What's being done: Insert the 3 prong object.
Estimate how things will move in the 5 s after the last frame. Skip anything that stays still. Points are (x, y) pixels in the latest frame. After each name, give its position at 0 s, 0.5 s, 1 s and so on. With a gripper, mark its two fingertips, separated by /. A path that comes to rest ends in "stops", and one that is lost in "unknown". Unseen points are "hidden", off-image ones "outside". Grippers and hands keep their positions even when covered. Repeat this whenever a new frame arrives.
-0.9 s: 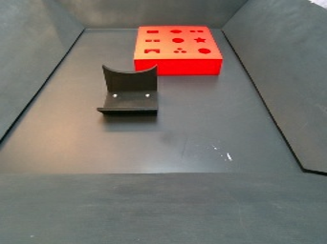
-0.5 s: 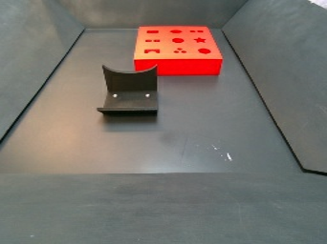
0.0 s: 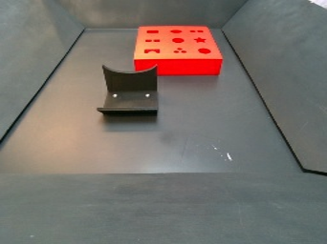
brown three-prong peg: hidden (175, 3) (176, 9) (177, 17) (178, 26) (182, 29) (180, 29) (181, 28) (181, 28) (184, 30) (184, 34)
robot gripper: outside outside outside (168, 12)/(183, 7) (169, 24)/(183, 19) (173, 26)/(188, 21) (171, 26)/(186, 21) (172, 25)/(187, 21) (172, 25)/(187, 20) (175, 29)/(189, 24) (175, 34)/(189, 29)

